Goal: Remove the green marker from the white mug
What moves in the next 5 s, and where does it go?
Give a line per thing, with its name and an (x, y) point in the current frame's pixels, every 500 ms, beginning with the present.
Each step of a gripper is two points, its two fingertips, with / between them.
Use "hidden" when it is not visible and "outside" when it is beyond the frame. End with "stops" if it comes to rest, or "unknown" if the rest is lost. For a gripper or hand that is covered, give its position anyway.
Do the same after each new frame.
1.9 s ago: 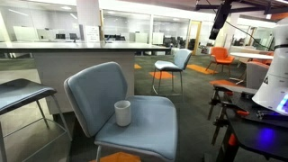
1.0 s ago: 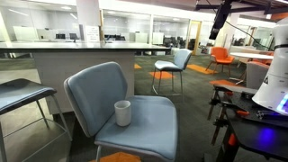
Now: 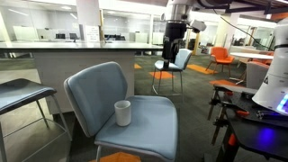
gripper: (172, 63)/(166, 67) (143, 78)/(137, 84) (130, 88)/(123, 95) (126, 95)/(122, 100) (124, 98)/(120, 103) (124, 102)/(120, 106) (124, 105)/(120, 109) (123, 104)/(119, 108) (121, 103)/(116, 106) (121, 104)/(117, 107) (123, 108)/(119, 112)

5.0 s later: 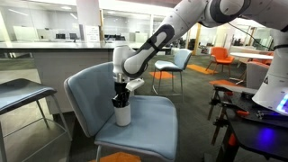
green marker: hidden hidden (126, 113) (123, 109) (124, 101) (129, 91) (141, 90) (145, 100) (152, 107) (151, 109) (152, 112)
gripper: (123, 108)/(119, 112) (124, 109)/(122, 112) (126, 111)/(125, 113) (124, 107)/(123, 108) (124, 99)/(123, 101) (129, 89)/(128, 90) (142, 84)/(141, 85) (147, 98)/(146, 99) (154, 104)/(154, 105) (153, 107)/(154, 108) (151, 106)/(152, 107)

